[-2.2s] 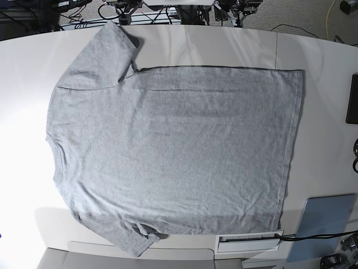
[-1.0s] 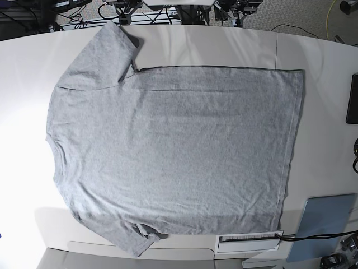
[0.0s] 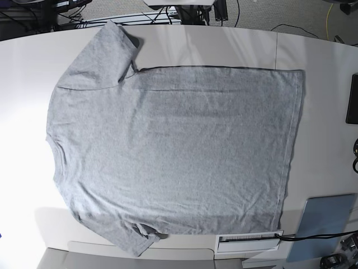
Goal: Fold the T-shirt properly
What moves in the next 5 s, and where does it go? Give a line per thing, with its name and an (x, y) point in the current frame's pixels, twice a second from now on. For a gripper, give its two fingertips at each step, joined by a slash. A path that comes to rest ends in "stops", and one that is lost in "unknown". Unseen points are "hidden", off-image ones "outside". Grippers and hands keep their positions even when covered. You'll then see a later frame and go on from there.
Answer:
grey T-shirt: (171, 146) (171, 146) (170, 146) (170, 146) (170, 146) (170, 146) (170, 146) (170, 147) (169, 141) (168, 134) (167, 120)
robot's left gripper: outside (277, 36)/(269, 29) (288, 74)/(281, 61) (300, 92)/(293, 80) (297, 82)/(296, 81) (297, 83)/(296, 81) (297, 83)/(296, 82) (297, 83)/(296, 82) (297, 83)/(296, 82) (301, 77)/(300, 76) (302, 49)/(301, 47)
robot's right gripper: outside outside/(66, 1) (52, 25)/(44, 30) (51, 43)/(42, 48) (55, 42)/(49, 49) (55, 49)/(51, 57) (77, 48)/(75, 56) (84, 62)/(81, 71) (87, 66)/(85, 71) (78, 54)/(77, 55) (70, 36)/(70, 37)

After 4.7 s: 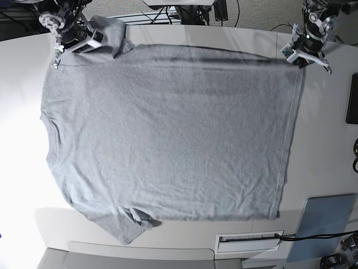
grey T-shirt: (167, 132) (167, 119) (167, 130) (167, 138) (168, 141) (168, 141) (168, 141) (168, 141) (168, 141) (169, 125) (170, 106)
robot's left gripper: (298, 65)/(297, 64) (305, 43)/(304, 41) (308, 75)/(307, 74) (297, 90)/(296, 89) (301, 112)/(300, 111) (299, 111)/(298, 110) (306, 120)/(297, 114) (283, 98)/(283, 98) (280, 100)/(280, 99) (289, 76)/(289, 76) (293, 56)/(292, 56)
robot's right gripper: (74, 48)/(73, 50) (71, 35)/(70, 36) (62, 74)/(61, 75) (60, 100)/(59, 101) (71, 112)/(70, 113) (72, 115)/(71, 116) (75, 111)/(67, 122) (59, 107)/(59, 108) (63, 90)/(63, 90) (61, 67)/(61, 67) (60, 38)/(60, 38)

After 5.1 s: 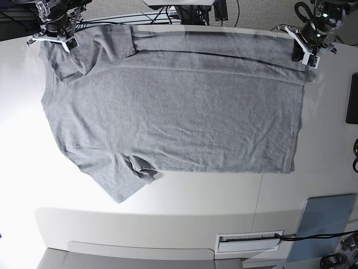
grey T-shirt: (171, 102) (175, 98) (179, 95) stops
robot's left gripper: (293, 55)/(292, 55) (296, 49)/(295, 49) (302, 68)/(297, 65) (319, 123)/(309, 121) (324, 153)/(315, 155) (310, 158)/(301, 159) (304, 158)/(295, 159) (301, 154)/(292, 155) (290, 155)/(290, 155) (294, 157)/(293, 157) (294, 156)/(293, 156)
robot's right gripper: (60, 37)/(59, 37) (58, 36)/(58, 36) (53, 59)/(52, 59) (62, 93)/(49, 99) (80, 97)/(66, 103) (78, 95)/(65, 101) (76, 95)/(64, 101) (76, 95)/(63, 100) (79, 99)/(66, 105) (77, 111)/(64, 117) (86, 150)/(74, 154)

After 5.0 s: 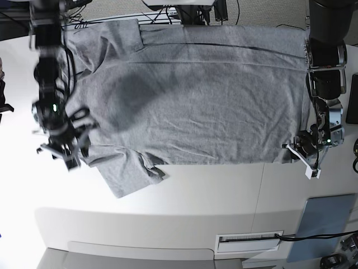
grey T-shirt: (179, 95) (179, 95) (179, 95) (180, 92) (182, 88) (183, 85) (183, 76) (183, 70) (182, 69) stops
robot's left gripper: (294, 156)/(293, 156) (294, 155)/(293, 155) (294, 155)/(293, 155) (294, 155)/(293, 156) (296, 157)/(295, 157) (292, 141)/(291, 141) (311, 137)/(310, 136) (307, 110)/(306, 110) (307, 108)/(306, 108) (308, 102)/(307, 102) (308, 100)/(307, 100)
robot's right gripper: (86, 150)/(74, 154) (94, 172)/(83, 174) (104, 159)/(96, 160) (101, 166)/(100, 166) (83, 171)/(82, 171) (61, 135)/(60, 135) (61, 116)/(60, 116) (61, 97)/(60, 98) (63, 82)/(62, 82) (63, 68)/(62, 69) (65, 65)/(64, 66)

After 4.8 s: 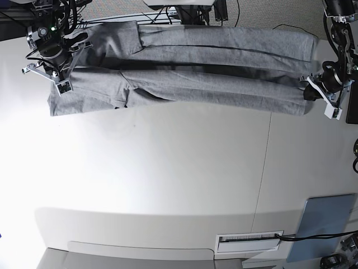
robot's left gripper: (308, 101)/(307, 101) (309, 99)/(308, 99) (310, 98)/(309, 97) (312, 92)/(311, 91) (311, 90)/(310, 89) (319, 94)/(304, 91) (321, 81)/(306, 80) (327, 84)/(313, 86) (320, 79)/(310, 83) (311, 75)/(304, 77) (307, 75)/(300, 78)
robot's right gripper: (64, 66)/(64, 66) (65, 61)/(64, 62) (65, 59)/(64, 59) (65, 59)/(64, 60) (67, 59)/(61, 62) (69, 59)/(60, 63) (89, 71)/(80, 75) (117, 63)/(109, 69) (128, 55)/(120, 62) stops

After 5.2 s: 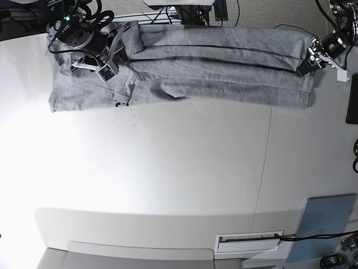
grey T-shirt: (180, 66) (176, 66) (172, 67) (167, 67) (163, 67) (159, 67) (155, 67) stops
robot's left gripper: (305, 76)/(301, 78) (311, 83)/(310, 83) (304, 86)/(303, 86) (236, 80)/(234, 80) (186, 80)/(184, 80) (166, 81)/(151, 72) (170, 82)/(154, 70) (196, 53)/(181, 40) (156, 44)/(144, 28) (188, 98)/(174, 85) (253, 107)/(236, 99)
robot's right gripper: (127, 54)/(119, 60) (118, 54)/(110, 60) (76, 70)/(67, 74) (76, 70)/(67, 74) (76, 71)/(67, 75) (76, 71)/(67, 75) (77, 73)/(67, 77) (77, 75)/(68, 79) (76, 71)/(66, 75) (75, 71)/(66, 75) (63, 62)/(54, 64)

